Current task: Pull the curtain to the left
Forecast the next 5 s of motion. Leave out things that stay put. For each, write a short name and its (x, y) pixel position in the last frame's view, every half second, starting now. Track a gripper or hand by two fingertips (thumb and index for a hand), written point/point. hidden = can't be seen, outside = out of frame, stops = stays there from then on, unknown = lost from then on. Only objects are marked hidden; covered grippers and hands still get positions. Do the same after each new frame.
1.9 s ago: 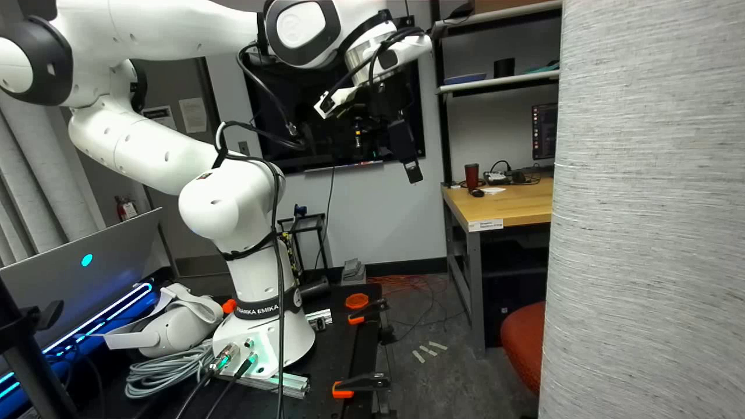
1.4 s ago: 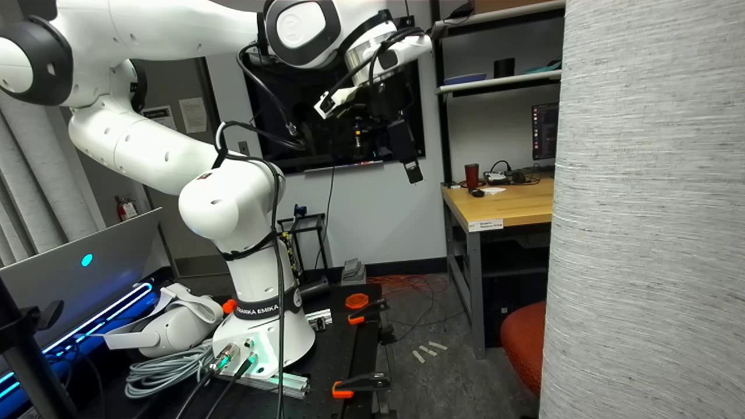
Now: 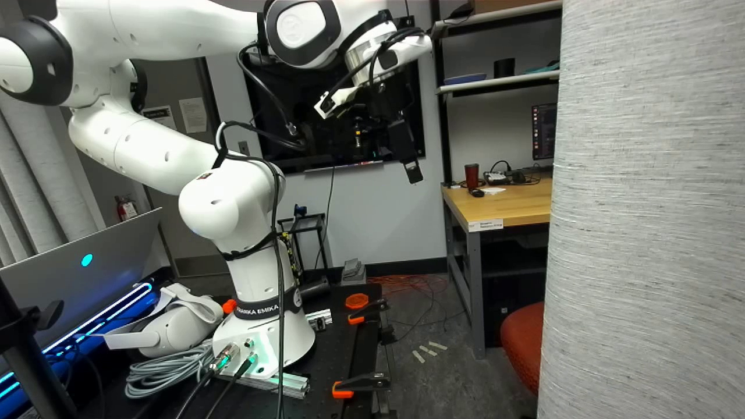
gripper: (417, 181)/(415, 168) (417, 181)/(415, 168) (417, 181)/(415, 168) (417, 181)/(415, 168) (417, 181)/(415, 168) (417, 181)/(415, 168) (421, 175)/(418, 162) (447, 163)/(443, 153) (468, 149)/(468, 140) (501, 98)/(499, 95) (515, 83)/(513, 81)

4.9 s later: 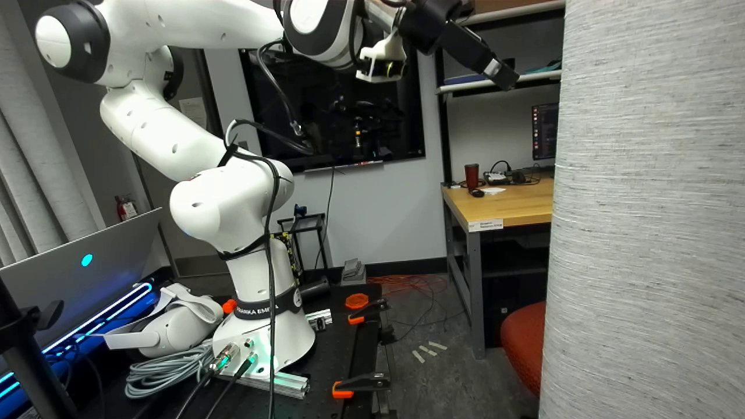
grey fabric curtain: (648, 212) (648, 212) (648, 212) (648, 212) (666, 218) (686, 223) (692, 223) (698, 222) (694, 220) (665, 214) (639, 210)
gripper: (515, 83)/(513, 81) (515, 84)/(513, 81) (525, 62)/(532, 57) (542, 28)/(559, 21) outside outside outside outside outside outside (540, 13)/(540, 13)

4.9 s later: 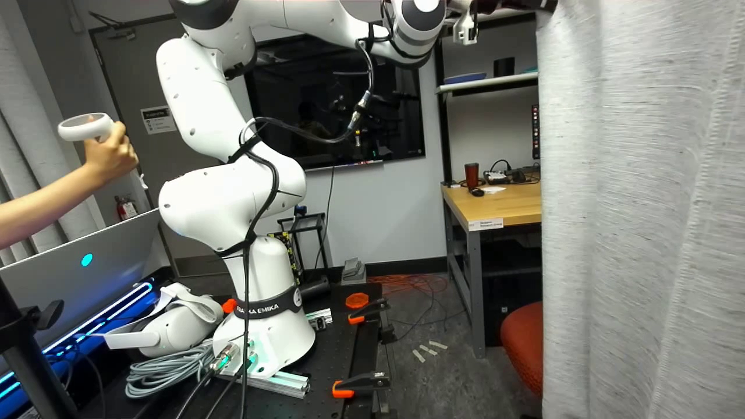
grey fabric curtain: (644, 210) (625, 210) (607, 210) (594, 209) (593, 206) stops
white VR controller: (93, 136) (125, 144) (156, 152) (175, 158) (171, 160) (166, 161) (164, 156) (159, 150) (140, 170) (118, 196) hidden
human hand: (91, 133)/(118, 123) (122, 141)/(145, 134) (154, 150)/(173, 145) (173, 157)/(189, 153) (168, 159)/(185, 155) (164, 160)/(180, 157) (162, 155)/(180, 152) (158, 149)/(177, 146) (136, 170)/(155, 170) (112, 196)/(129, 200) outside
gripper: (557, 6)/(556, 6) (505, 34)/(505, 34) (472, 47)/(471, 47) (449, 56)/(448, 56) (431, 59)/(430, 59) stops

